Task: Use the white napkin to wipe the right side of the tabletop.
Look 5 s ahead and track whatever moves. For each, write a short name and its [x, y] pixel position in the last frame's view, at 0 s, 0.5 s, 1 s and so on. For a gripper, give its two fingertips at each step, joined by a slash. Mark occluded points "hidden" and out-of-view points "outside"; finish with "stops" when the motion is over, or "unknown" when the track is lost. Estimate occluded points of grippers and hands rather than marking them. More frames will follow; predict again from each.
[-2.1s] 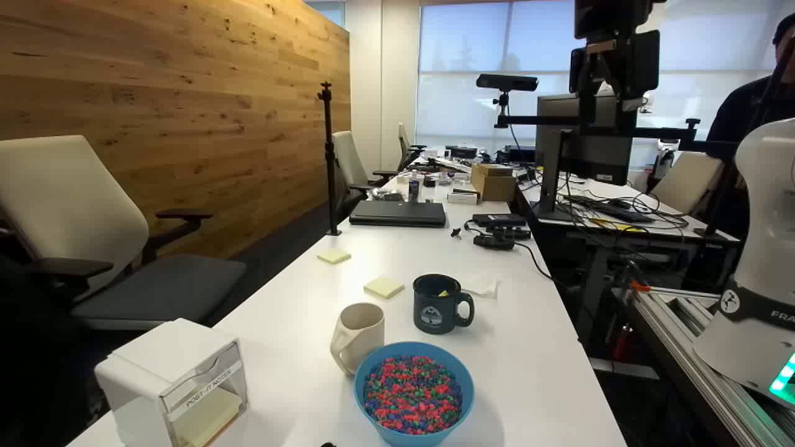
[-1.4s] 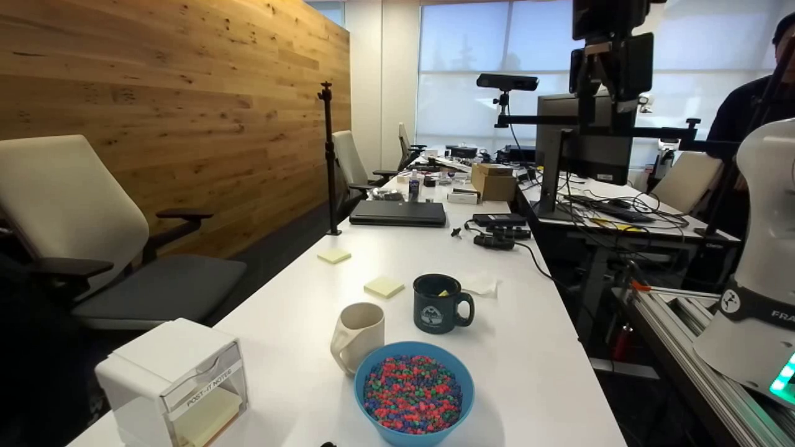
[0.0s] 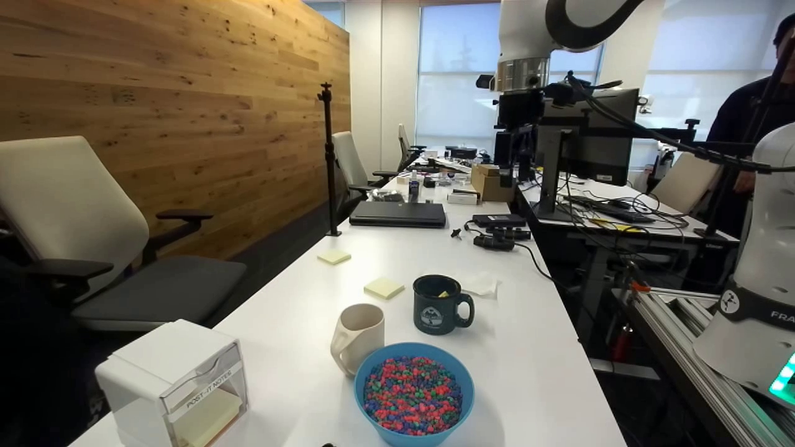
gripper: [523, 177]/[506, 187] [513, 198]/[492, 211] [504, 230]/[481, 244] [502, 235]/[477, 249] [493, 246]/[469, 260] [482, 252]/[457, 266] [470, 258]/[444, 271] [472, 264]/[446, 277] [474, 268]/[448, 281] [447, 271]/[421, 278] [445, 277]/[418, 281]

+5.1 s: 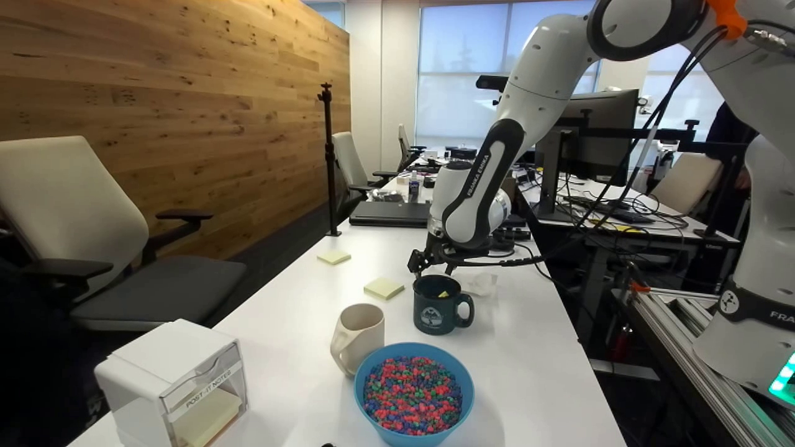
gripper: [446, 277]/[418, 281] [448, 275]/[421, 280] [449, 276]/[422, 282] [445, 281]/[423, 286] [437, 281]/[431, 282] [437, 280]/[436, 280] [457, 267]/[456, 267] [459, 266]/[459, 266] [440, 276]/[439, 276] [433, 280]/[433, 280] [452, 270]/[451, 271]

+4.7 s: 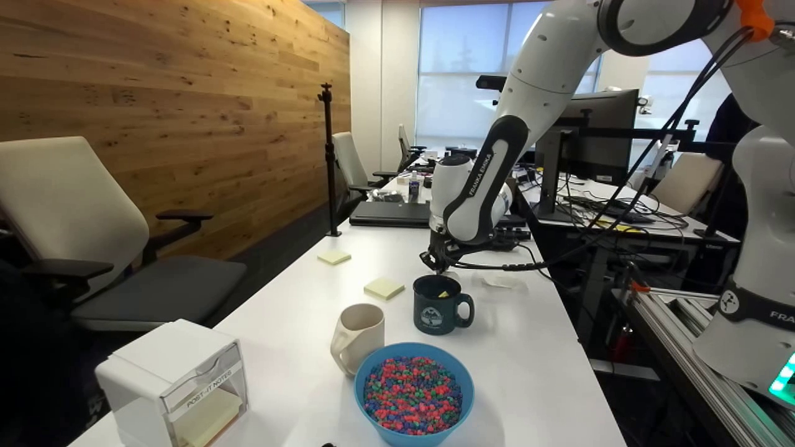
white napkin: [478, 281] [482, 276] [483, 277] [477, 280] [473, 282] [475, 282] [484, 280] [491, 279] stops
gripper: [439, 277]/[438, 277] [457, 268]/[456, 268] [456, 269]/[455, 269] [437, 279]/[437, 279] [435, 280]/[434, 281] [440, 279]/[432, 281] [453, 264]/[431, 270] [445, 234]/[419, 243] [430, 226]/[408, 236] [431, 235]/[411, 247] [439, 238]/[422, 253]

